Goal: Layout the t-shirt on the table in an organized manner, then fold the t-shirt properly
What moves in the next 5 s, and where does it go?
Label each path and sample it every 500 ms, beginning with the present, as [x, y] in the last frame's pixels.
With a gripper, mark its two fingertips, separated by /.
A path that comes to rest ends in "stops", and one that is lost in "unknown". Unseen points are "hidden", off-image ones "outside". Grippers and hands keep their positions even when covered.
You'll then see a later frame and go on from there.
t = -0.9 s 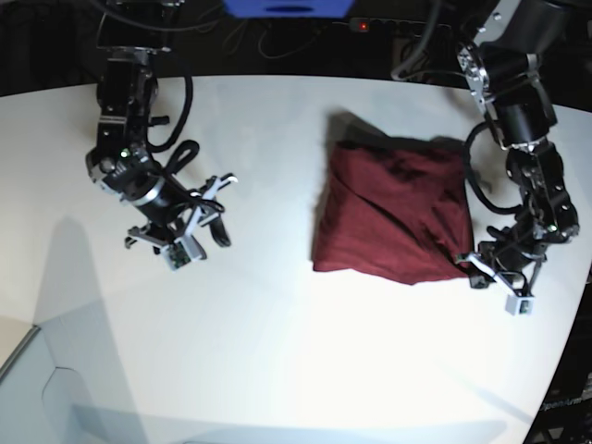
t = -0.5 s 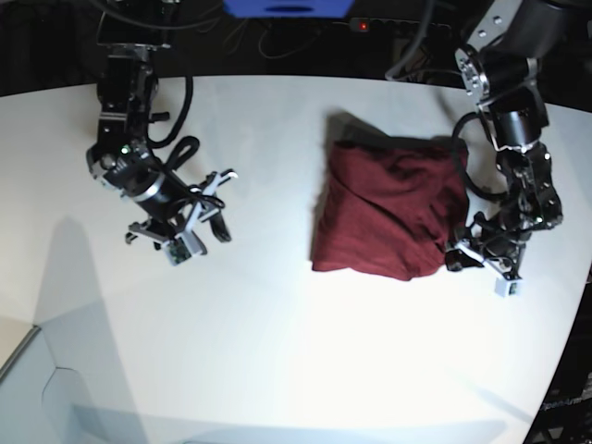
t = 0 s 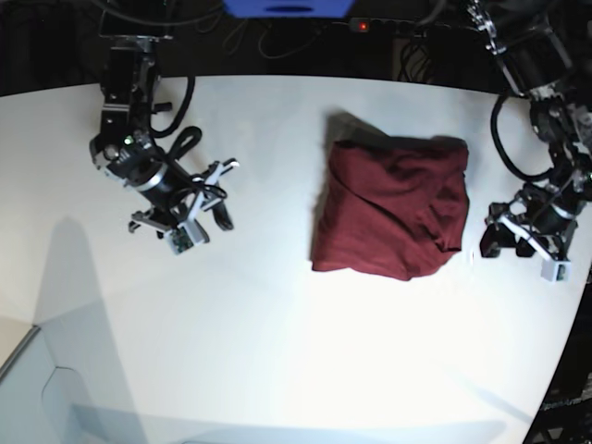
dark red t-shirt: [390, 209] [390, 209] [390, 209] [371, 210] [312, 219] [266, 210] stops
robot's left gripper: [513, 260]/[482, 258] [470, 223]/[435, 225] [450, 228]/[419, 233] [401, 233]/[395, 232] [317, 255]/[314, 250] [252, 241]/[253, 234] [250, 268]/[252, 234] [251, 357]/[240, 319] [486, 257]/[472, 249] [512, 100]/[511, 100] [475, 13]/[474, 13]
robot's right gripper: [230, 229]/[210, 240] [230, 227]/[210, 238] [228, 221]/[208, 232] [221, 222]/[202, 233] [136, 218]/[115, 224] [88, 197]/[68, 199] [92, 189]/[72, 191] [84, 196]/[63, 197] [35, 138]/[33, 138] [56, 68]/[55, 68] [113, 4]/[112, 3]

